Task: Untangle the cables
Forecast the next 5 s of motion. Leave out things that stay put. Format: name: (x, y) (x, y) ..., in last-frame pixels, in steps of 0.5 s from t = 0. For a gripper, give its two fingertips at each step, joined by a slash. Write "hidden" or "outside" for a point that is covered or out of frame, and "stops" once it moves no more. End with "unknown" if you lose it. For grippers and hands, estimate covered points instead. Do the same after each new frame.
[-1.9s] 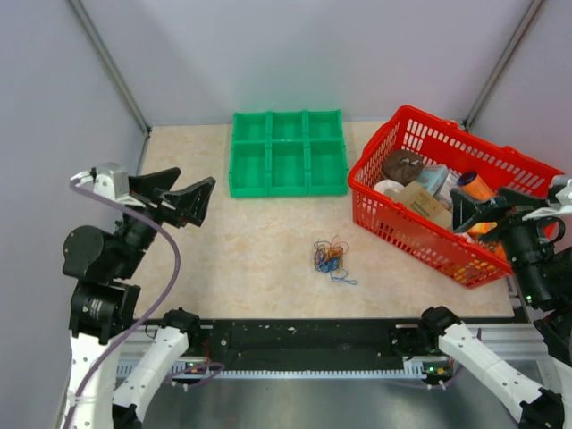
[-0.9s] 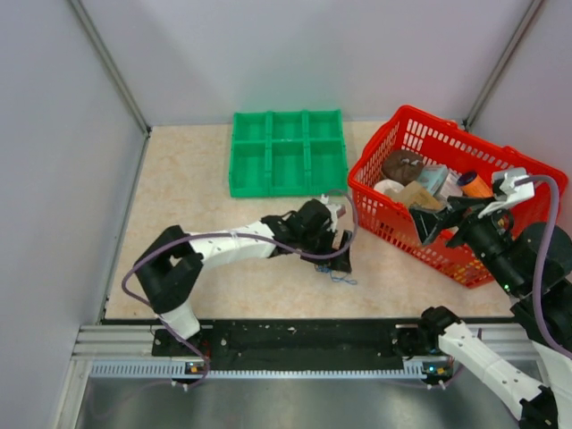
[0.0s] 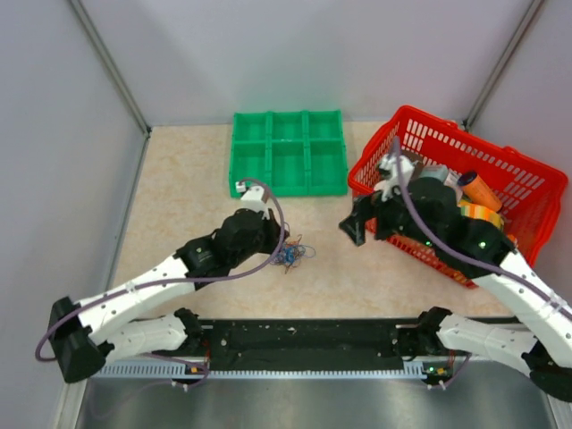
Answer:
tangled multicoloured cable bundle: (291, 254) (285, 258) (284, 261) (286, 263) (289, 264) (291, 266) (293, 267) (294, 267) (292, 264) stops
thin dark cable: (288, 245) (284, 246) (284, 246) (285, 248) (287, 251) (288, 250) (290, 244) (291, 237) (289, 227) (291, 203) (301, 172)
thin yellow cable: (290, 250) (287, 253) (286, 256) (287, 259) (290, 261) (292, 263) (295, 263) (297, 263) (292, 262) (288, 262) (283, 263)
robot's left gripper: (287, 233)/(287, 233) (282, 233)/(282, 233) (285, 233)/(285, 233) (282, 232)/(282, 232) (276, 228)/(276, 228) (279, 227)/(279, 227) (261, 236)/(284, 239) (277, 251)/(297, 259) (288, 246)/(290, 247) (284, 251)/(284, 251) (282, 253)/(282, 253)
robot's right gripper: (341, 223)/(371, 209) (296, 264)/(314, 247) (289, 247)/(297, 238) (285, 245)/(285, 245) (286, 246)/(286, 245) (275, 252)/(284, 242) (283, 235)/(283, 235) (282, 232)/(282, 232) (280, 223)/(280, 223) (283, 195)/(283, 195) (297, 155)/(298, 154)

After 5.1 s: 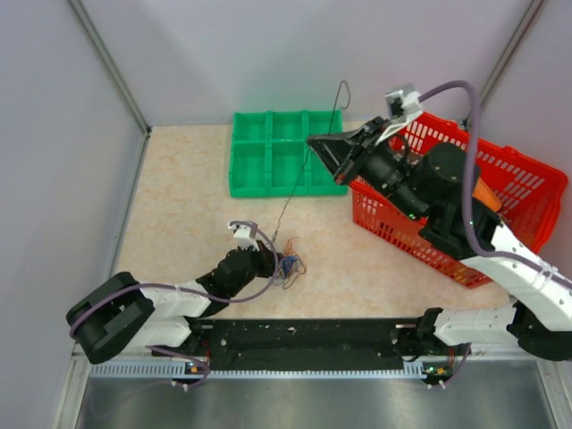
tangled multicoloured cable bundle: (288, 265) (286, 265) (283, 265) (280, 267) (278, 268) stops
thin dark cable: (307, 161) (372, 96) (306, 94) (313, 143) (315, 160) (318, 167) (320, 169) (324, 173) stops
thin yellow cable: (282, 264) (276, 264) (271, 263) (267, 265) stops
robot's right gripper: (309, 137)/(309, 137) (380, 79)/(380, 79) (299, 94)/(300, 94) (319, 103)/(319, 103) (322, 114)/(322, 114) (324, 146)/(324, 146) (318, 152)/(319, 152) (314, 161)/(327, 158) (314, 152)/(328, 148) (320, 150)/(330, 144) (318, 154)/(327, 147)

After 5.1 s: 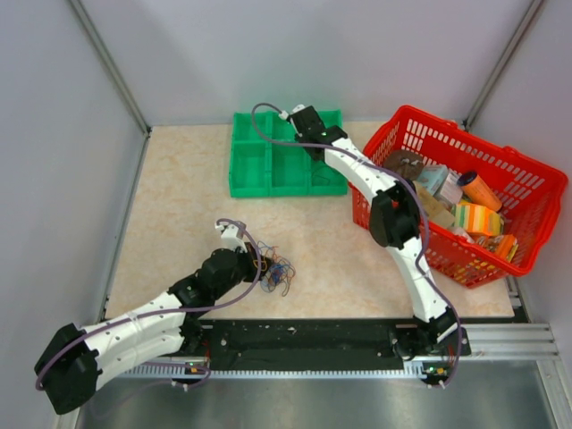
thin yellow cable: (263, 265) (263, 265) (263, 265) (263, 265) (264, 265) (266, 265) (267, 264) (272, 264) (270, 257) (270, 254) (258, 228)
robot's left gripper: (272, 261)/(272, 261) (272, 261)/(272, 261) (272, 262)/(272, 262) (272, 261)/(272, 261) (273, 263)/(273, 263) (276, 265)/(276, 265) (277, 263)/(277, 263) (266, 261)/(281, 258) (255, 250)/(270, 248) (260, 245)/(272, 244) (258, 192)/(258, 192)
robot's right gripper: (320, 153)/(325, 148) (321, 154)/(324, 152) (322, 164)/(322, 164) (321, 159)/(322, 159) (313, 165)/(324, 158) (297, 248)/(308, 239) (279, 267)/(287, 260) (285, 265)/(285, 265) (287, 266)/(287, 266) (287, 267)/(287, 267) (292, 269)/(292, 269)

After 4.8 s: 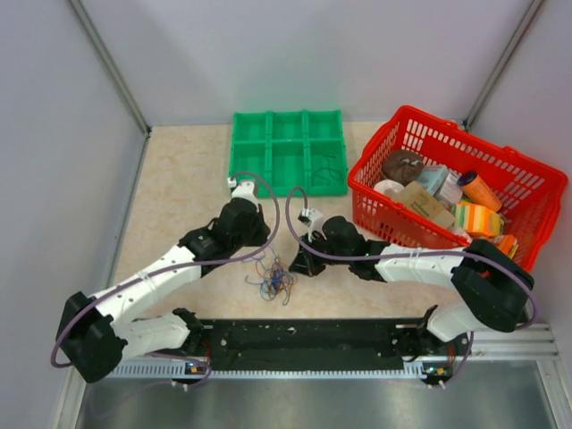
tangled multicoloured cable bundle: (273, 280) (266, 247) (266, 267) (276, 253) (276, 246) (234, 241) (231, 237) (254, 232) (275, 224) (306, 231) (334, 249)
thin yellow cable: (270, 249) (240, 195) (225, 172) (209, 142) (204, 126) (197, 128) (188, 127) (168, 127) (138, 133) (152, 163) (229, 173)
robot's left gripper: (268, 229)/(268, 229) (214, 149)/(214, 149) (198, 97)/(198, 97) (151, 36)/(151, 36) outside (165, 38)/(165, 38) (151, 35)/(151, 35) (123, 19)/(123, 19) outside outside (223, 124)/(223, 124)
robot's right gripper: (289, 268)/(289, 268) (294, 267)/(294, 267) (298, 265)/(298, 265) (306, 269)/(307, 269) (324, 264)/(324, 264) (284, 252)/(297, 235) (235, 244)/(251, 223) (242, 227)/(246, 224) (276, 226)/(277, 226) (310, 236)/(310, 236) (343, 254)/(343, 254)

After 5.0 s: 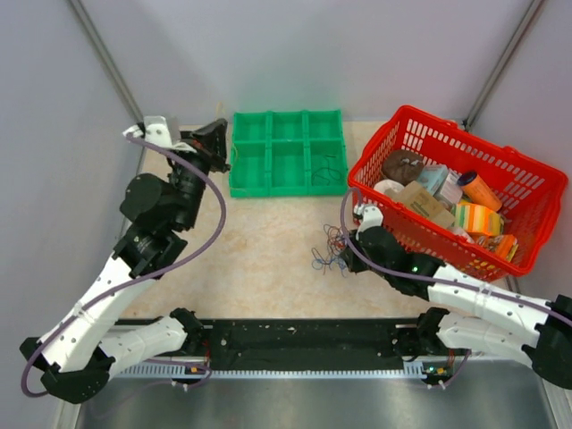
tangled multicoloured cable bundle: (333, 249) (343, 247) (345, 252) (343, 255) (342, 257) (343, 260) (349, 271) stops
thin yellow cable: (229, 170) (231, 223) (231, 243) (231, 247) (233, 253) (236, 260) (238, 263) (240, 272) (243, 281) (246, 279) (264, 270)
robot's left gripper: (222, 120)/(222, 120) (237, 203)/(237, 203) (233, 229)/(233, 229) (230, 219)/(242, 213) (234, 210)/(249, 205) (240, 208)/(241, 207) (245, 219)/(245, 219) (250, 242)/(250, 242) (252, 249)/(252, 249) (254, 247)/(254, 247) (269, 256)/(269, 256)
robot's right gripper: (342, 253)/(342, 253) (353, 251)/(353, 251) (354, 256)/(355, 256) (353, 260)/(354, 260) (351, 261)/(351, 261) (352, 265)/(352, 264) (339, 264)/(362, 256) (278, 265)/(296, 257) (252, 278)/(261, 276) (255, 285)/(256, 285) (282, 256)/(282, 256)

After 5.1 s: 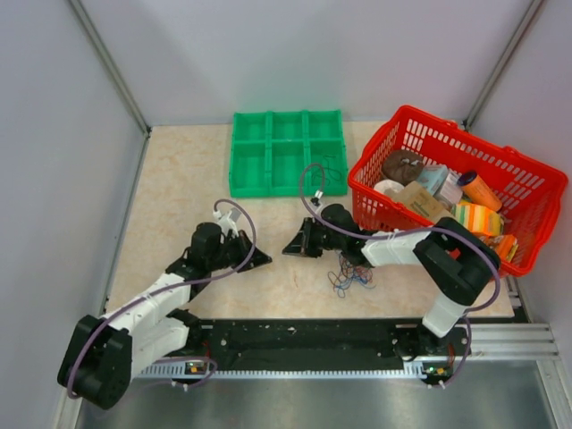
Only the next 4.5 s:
thin yellow cable: (270, 267) (274, 271) (275, 274) (273, 274) (271, 273) (251, 276) (260, 279) (256, 255) (253, 230) (257, 209)
robot's left gripper: (271, 259)/(271, 259) (275, 270)/(275, 270) (262, 263)/(275, 260) (237, 251)/(259, 246) (231, 255)/(244, 251) (250, 240)/(250, 240) (269, 236)/(269, 236) (270, 217)/(270, 217) (258, 200)/(258, 200) (244, 196)/(248, 194)
robot's right gripper: (283, 251)/(283, 251) (279, 255)/(280, 255) (277, 257)/(282, 258) (272, 254)/(282, 257) (271, 257)/(284, 259) (276, 247)/(289, 230) (270, 231)/(271, 203) (260, 247)/(258, 222) (243, 249)/(254, 230) (251, 229)/(251, 229)

